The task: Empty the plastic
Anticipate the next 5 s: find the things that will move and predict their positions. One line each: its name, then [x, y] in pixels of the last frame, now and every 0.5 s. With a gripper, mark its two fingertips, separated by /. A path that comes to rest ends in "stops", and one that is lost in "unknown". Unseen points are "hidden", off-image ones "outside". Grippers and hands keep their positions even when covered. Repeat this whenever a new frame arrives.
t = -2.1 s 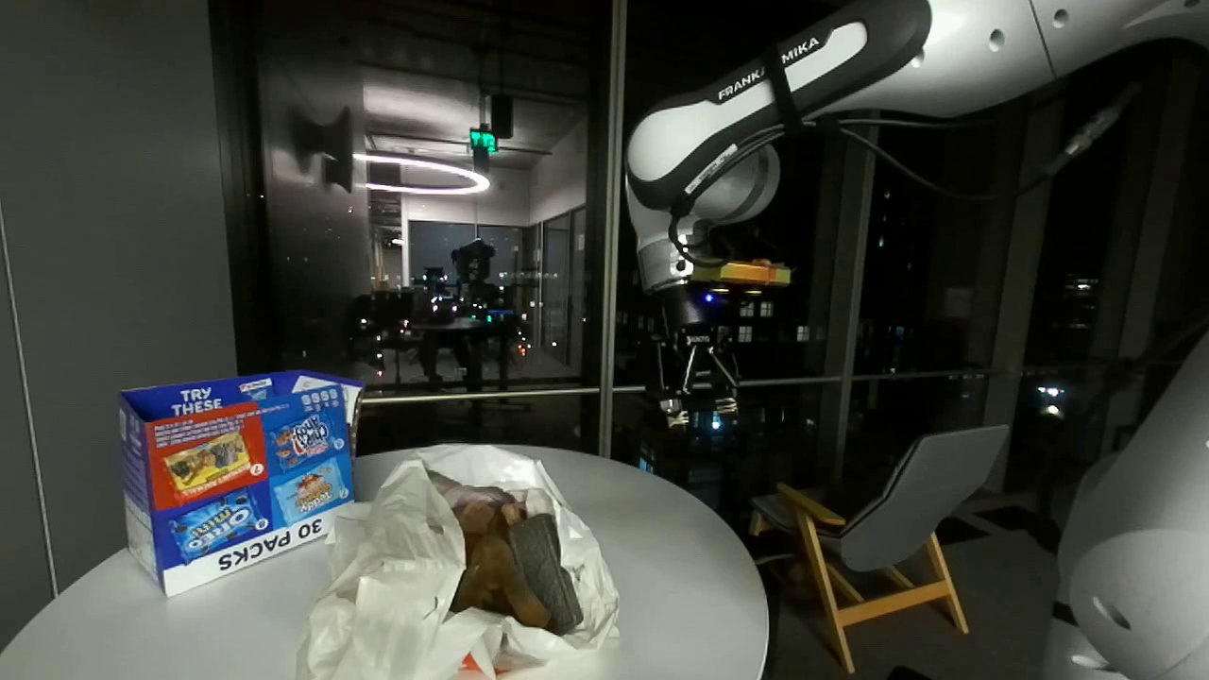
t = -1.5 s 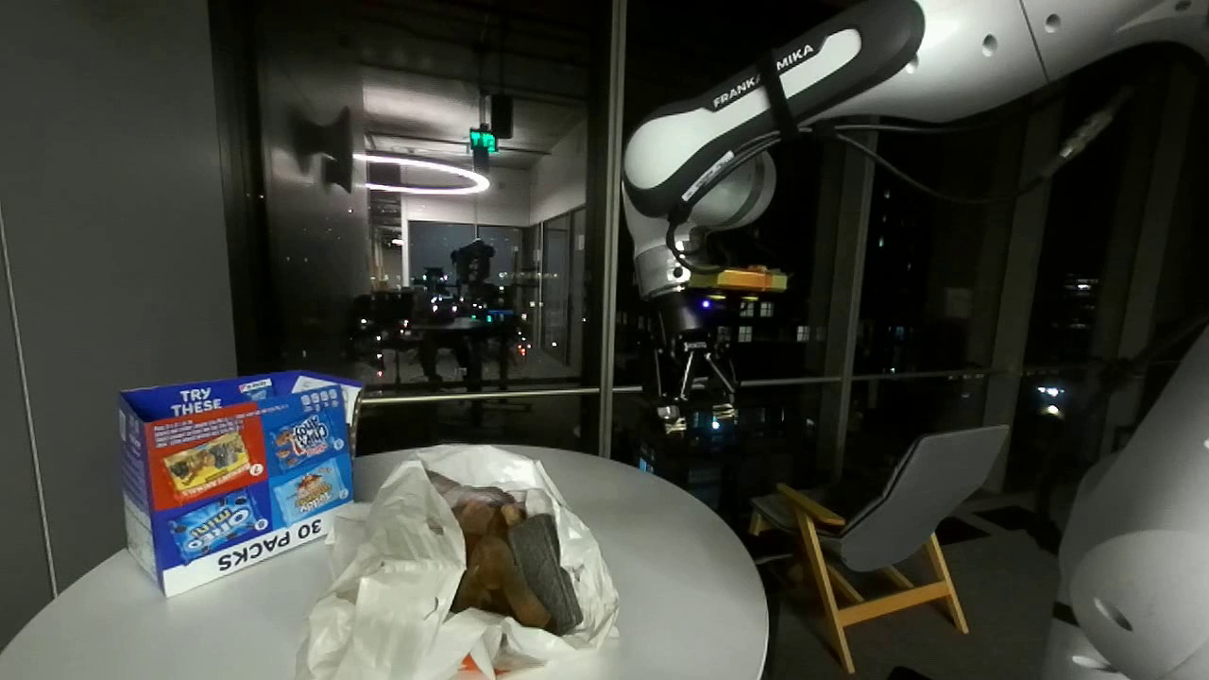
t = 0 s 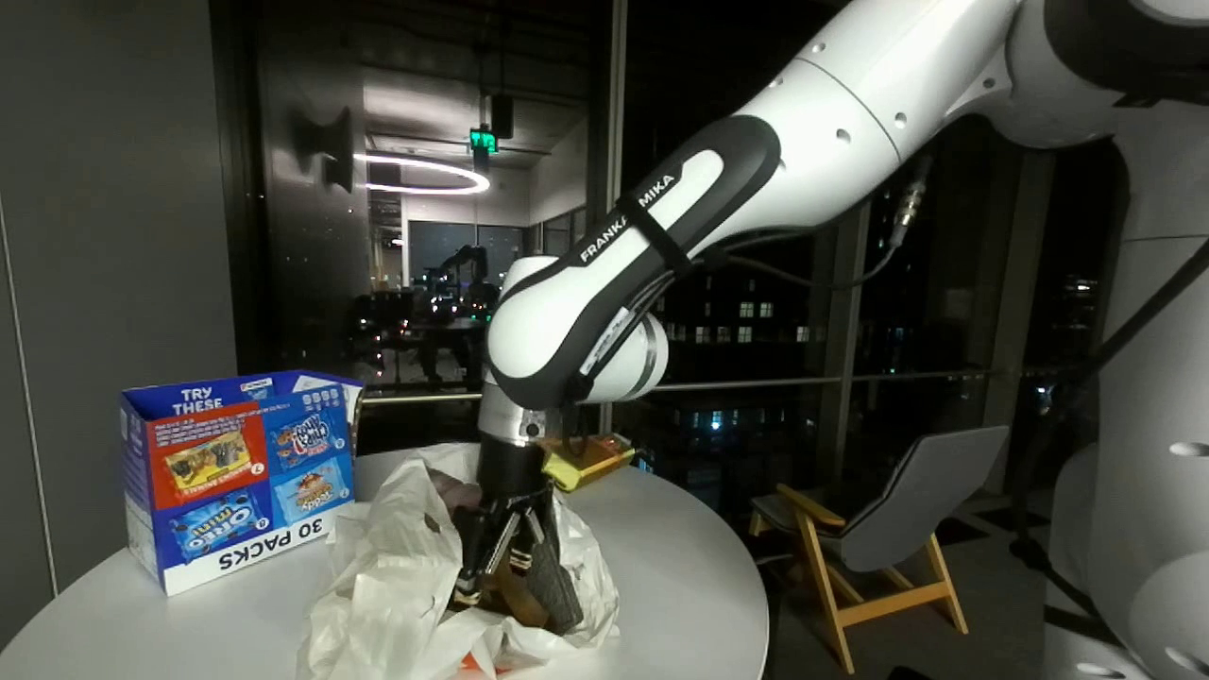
white plastic bag: [459, 570] [458, 571] [457, 572] [457, 574] [457, 573] [477, 578] [478, 580] [482, 579] [490, 577] [494, 575] [512, 573]
brown plush animal: [493, 559] [495, 562] [497, 564] [499, 570] [505, 564] [557, 558] [598, 560] [623, 577] [649, 584] [648, 553] [639, 506]
dark grey whiteboard eraser: [546, 572] [548, 574] [550, 576] [557, 583] [556, 572] [606, 566] [642, 581] [666, 616] [690, 644] [682, 637] [674, 630]
pink plush toy: [459, 518] [459, 518] [459, 519] [461, 521] [466, 521] [474, 584] [489, 604] [500, 599] [516, 589] [530, 589] [561, 584]
gripper: [519, 571]/[471, 606] [520, 562]/[477, 613] [519, 568]/[500, 596] [519, 602]/[513, 609] [525, 564]/[518, 571] [583, 526]/[577, 532] [634, 527]/[631, 531] [658, 561]/[658, 562] [686, 552]/[685, 554] [685, 510]/[681, 513] [670, 482]/[664, 485]

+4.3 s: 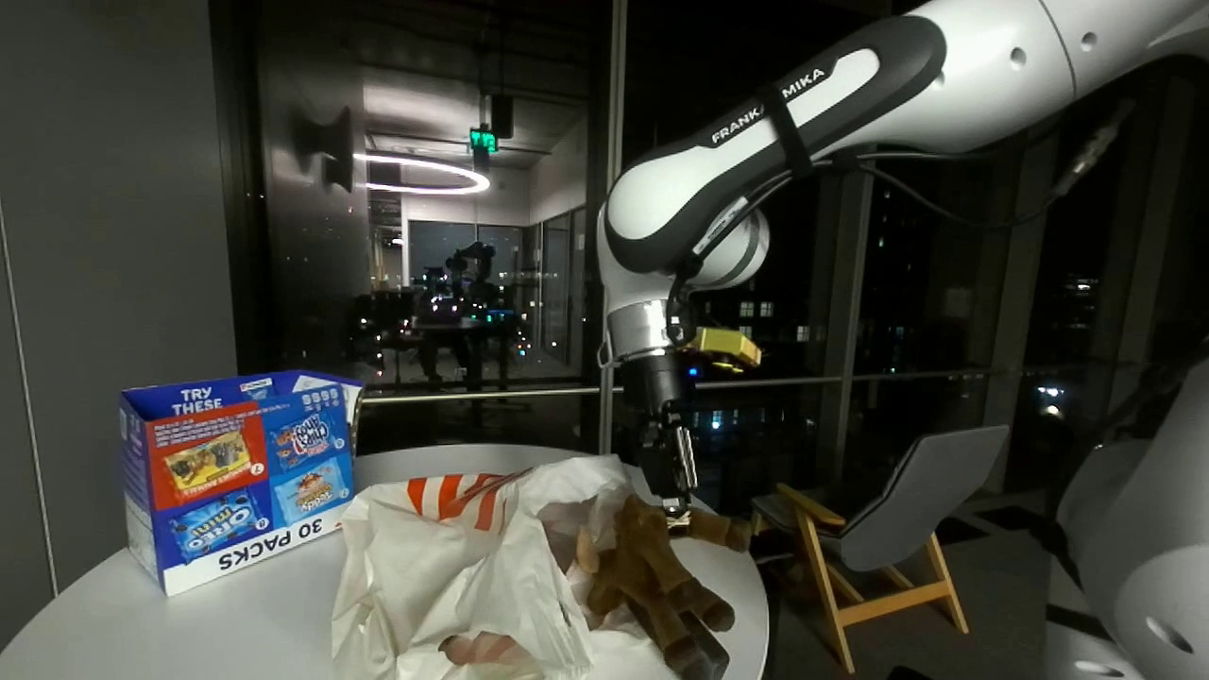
white plastic bag: [491, 576] [500, 574] [539, 570] [564, 568] [564, 565] [541, 568] [528, 572] [518, 576] [508, 579] stops
brown plush animal: [652, 570] [639, 517] [643, 496] [660, 533] [653, 550] [633, 551] [629, 553] stops
pink plush toy: [521, 589] [546, 589] [590, 574] [609, 571] [610, 564] [582, 560] hidden hidden hidden hidden hidden
gripper: [686, 528]/[683, 531] [671, 486]/[666, 489] [671, 473]/[664, 477] [706, 503]/[700, 507] [709, 496]/[679, 518] [680, 483]/[630, 518] [619, 499]/[571, 528] [554, 555]/[511, 591] [519, 565]/[498, 611] [533, 571]/[533, 624] [512, 498]/[509, 551]

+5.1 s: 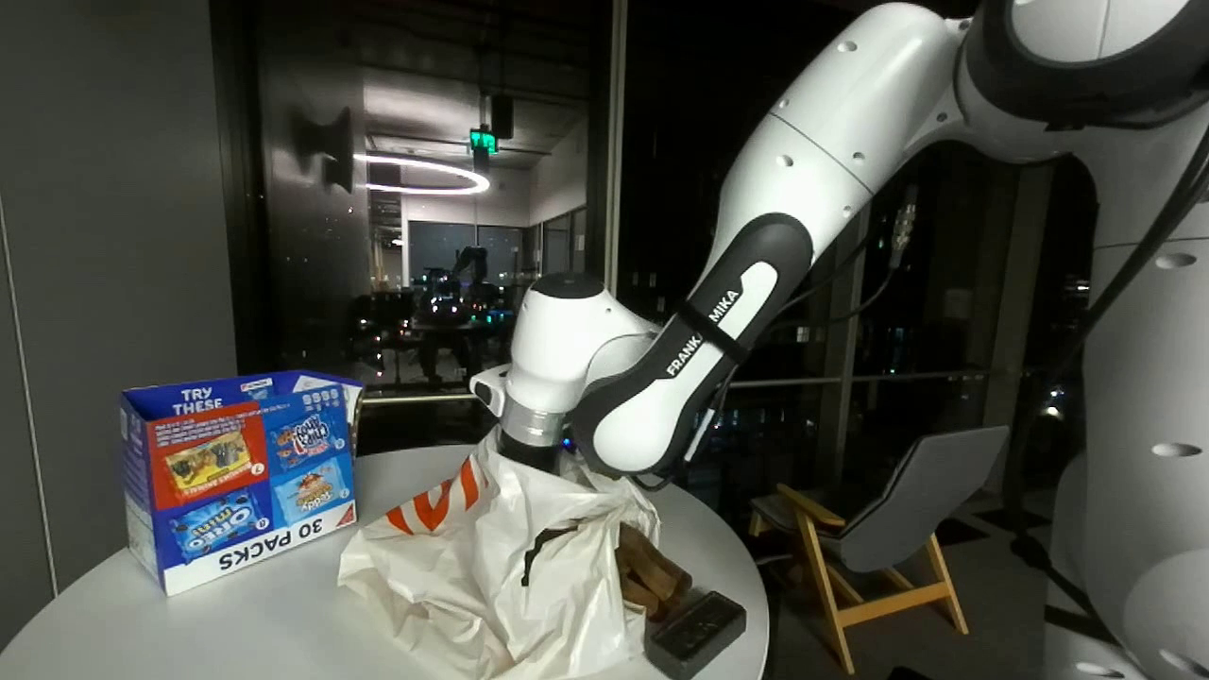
white plastic bag: [506, 569] [502, 574] [493, 574] [497, 574] [510, 563] [547, 551] [622, 548] [645, 548] stops
brown plush animal: [625, 557] [625, 557] [625, 557] [634, 561] [645, 566] [663, 569] [693, 570] stops
dark grey whiteboard eraser: [695, 635] [695, 635] [695, 635] [695, 635] [698, 637] [702, 642] [706, 654] stops
red plush vegetable with green leaves: hidden hidden hidden [572, 550] [584, 529] [614, 503] [672, 488] [662, 500] [578, 510] [471, 513] [385, 575]
pink plush toy: hidden hidden hidden [591, 604] [593, 600] [604, 591] [631, 579] [637, 567] [639, 555] [642, 544] [650, 539]
gripper: [513, 493]/[511, 546] [521, 494]/[518, 549] [522, 528]/[519, 564] [538, 535]/[537, 544] [580, 507]/[578, 513] [628, 475]/[626, 481] [694, 458]/[694, 464] [667, 478]/[668, 482] [612, 487]/[615, 490] [484, 488]/[486, 492] [378, 550]/[379, 558]

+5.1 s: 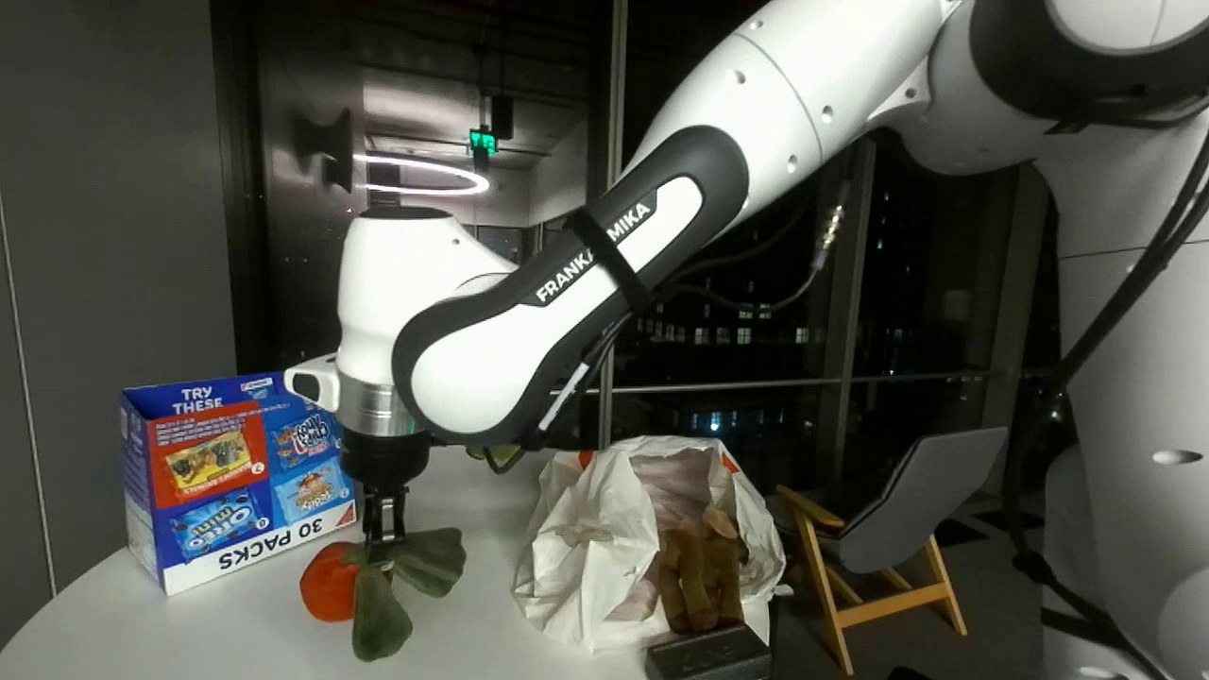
white plastic bag: [646, 544] [646, 544] [646, 544] [646, 544] [646, 544] [646, 544] [647, 546] [649, 549] [650, 552] [657, 557] [665, 563]
brown plush animal: [701, 569] [701, 569] [701, 569] [701, 569] [701, 569] [701, 569] [703, 570] [706, 572] [708, 574] [729, 581] [750, 587]
red plush vegetable with green leaves: [374, 586] [397, 647] stops
pink plush toy: [652, 538] [652, 538] [652, 538] [652, 538] [652, 538] [652, 538] [654, 540] [655, 542] [657, 544] [673, 548] [689, 552]
gripper: [376, 558]/[377, 570] [376, 552]/[379, 600] [459, 486]/[445, 538] [565, 444]/[538, 487] [587, 447]/[559, 489] [642, 458]/[617, 502] [718, 468]/[699, 511] [707, 498]/[699, 539] [689, 522]/[682, 561] [721, 572]/[716, 605] [728, 596]/[726, 614]

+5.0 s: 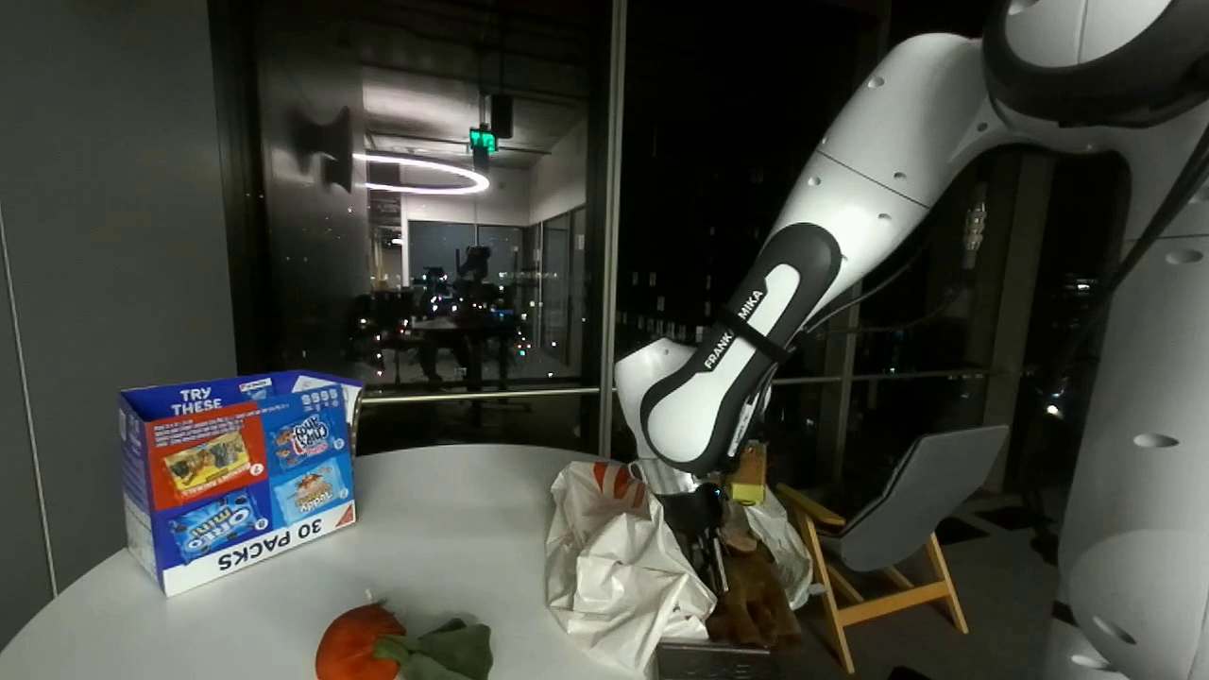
white plastic bag: [665, 563] [588, 541] [539, 525] [532, 506] [522, 473] [529, 477] [541, 515] stops
brown plush animal: [750, 587] [655, 568] [602, 542] [599, 507] [594, 480] [602, 495] [617, 546] stops
pink plush toy: [689, 552] [600, 532] [554, 515] [546, 487] [540, 445] [549, 452] [561, 497] stops
gripper: [728, 596]/[726, 614] [622, 571]/[621, 577] [575, 542]/[573, 549] [574, 501]/[573, 507] [558, 469]/[556, 475] [575, 460]/[573, 468] [600, 540]/[597, 575] [615, 482]/[615, 529] [642, 493]/[645, 540] [626, 506]/[634, 550] [610, 523]/[616, 557]

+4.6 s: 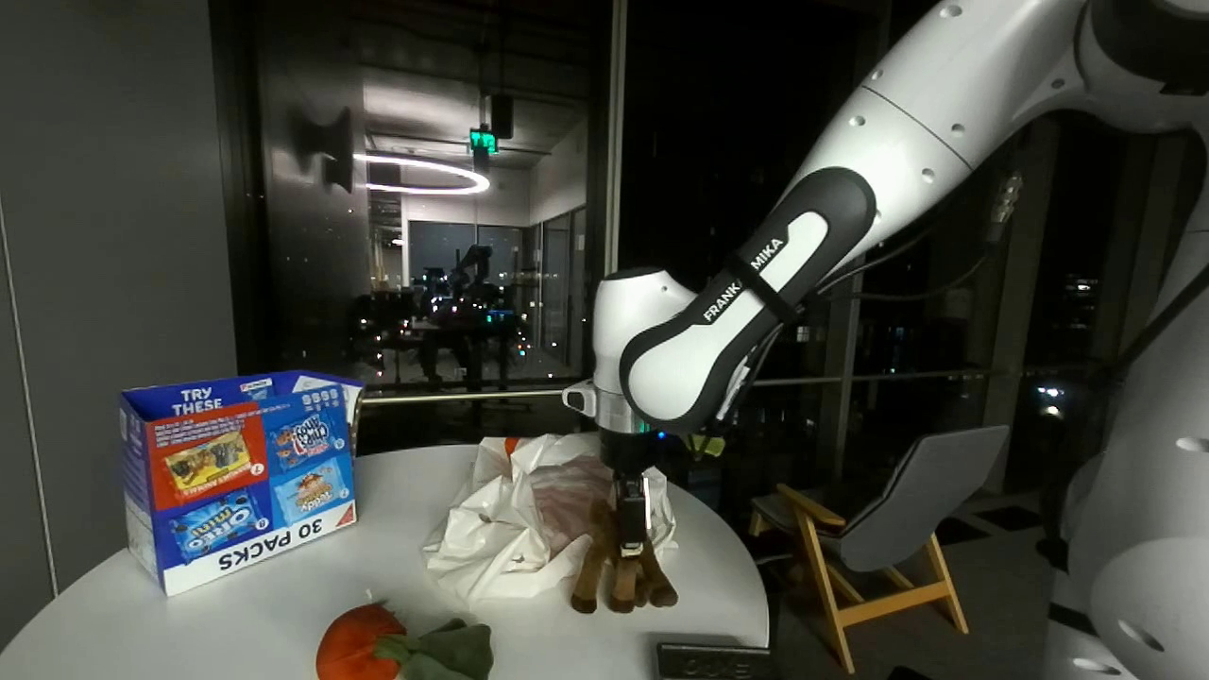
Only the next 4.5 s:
brown plush animal: [622, 555] [618, 555] [614, 549] [609, 541] [597, 544] [584, 571] [567, 648] [547, 678] stops
gripper: [623, 511]/[631, 554] [607, 525]/[613, 555] [609, 538]/[611, 547] [603, 520]/[605, 527] [597, 510]/[604, 516] [587, 551]/[599, 556] [564, 642]/[606, 646] [541, 585]/[611, 593] [565, 516]/[611, 536] unknown

